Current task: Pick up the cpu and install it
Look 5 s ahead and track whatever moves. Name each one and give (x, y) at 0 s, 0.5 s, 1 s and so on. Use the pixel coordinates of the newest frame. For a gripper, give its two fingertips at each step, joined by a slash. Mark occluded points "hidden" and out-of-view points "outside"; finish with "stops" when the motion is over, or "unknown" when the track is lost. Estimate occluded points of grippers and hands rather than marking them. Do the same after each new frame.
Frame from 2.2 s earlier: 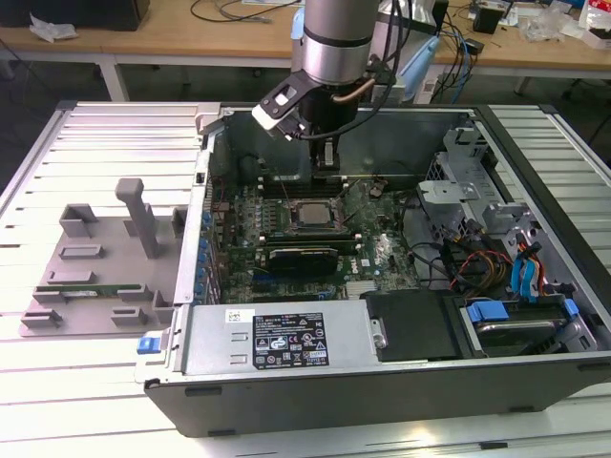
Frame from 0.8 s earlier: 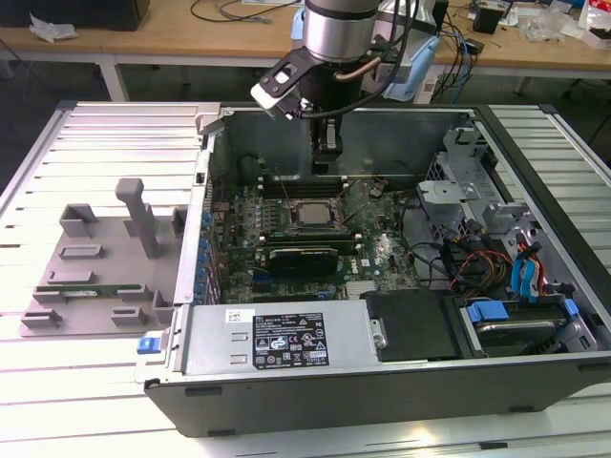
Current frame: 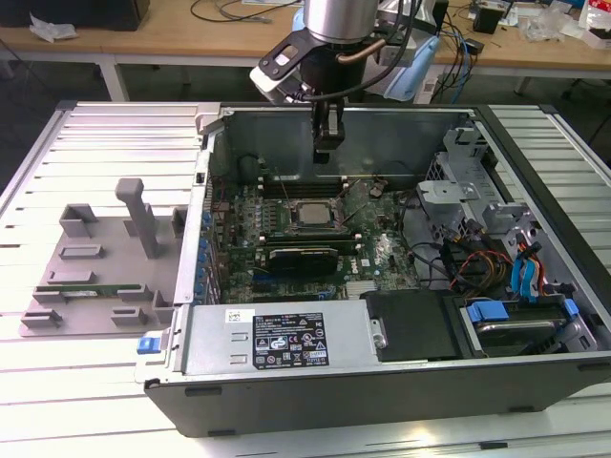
gripper: (320, 161)/(320, 161) (320, 161)/(320, 161) (320, 161)/(320, 161) (322, 161)/(322, 161) (331, 161)/(331, 161) (341, 161)/(341, 161) (351, 161)/(351, 161) (357, 161)/(356, 161) (365, 161)/(365, 161) (377, 161)/(377, 161) (382, 166)/(382, 165)

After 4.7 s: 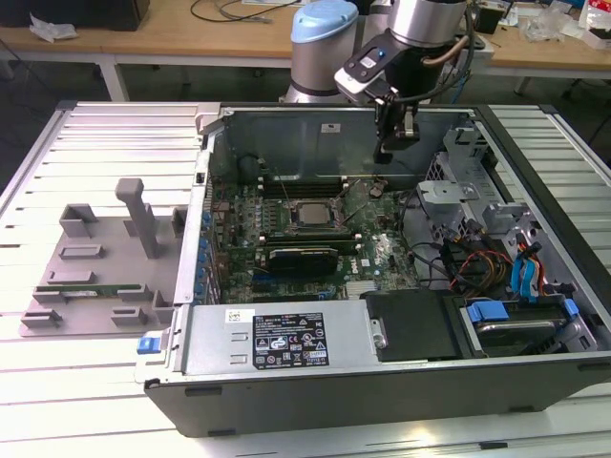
gripper: (381, 162)/(381, 162) (381, 169)/(381, 169) (382, 173)/(382, 173) (383, 177)/(382, 177) (383, 182)/(383, 182) (383, 186)/(383, 186) (382, 189)/(382, 189) (381, 194)/(381, 194) (375, 195)/(375, 195) (372, 195)/(372, 195) (366, 195)/(366, 195)

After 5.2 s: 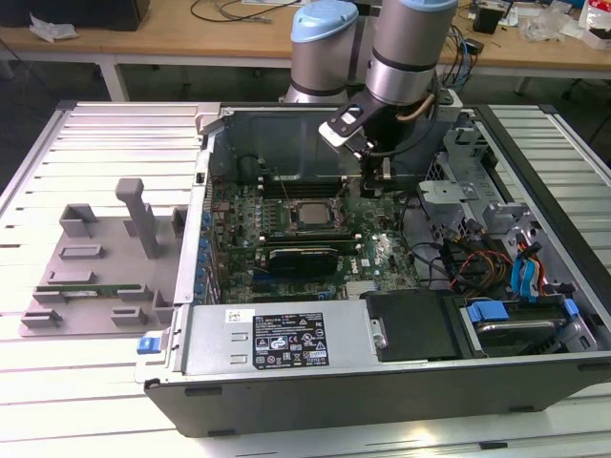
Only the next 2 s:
gripper: (364, 195)/(364, 195) (359, 195)/(359, 195) (354, 195)/(354, 195) (352, 195)/(352, 195) (348, 196)/(348, 195)

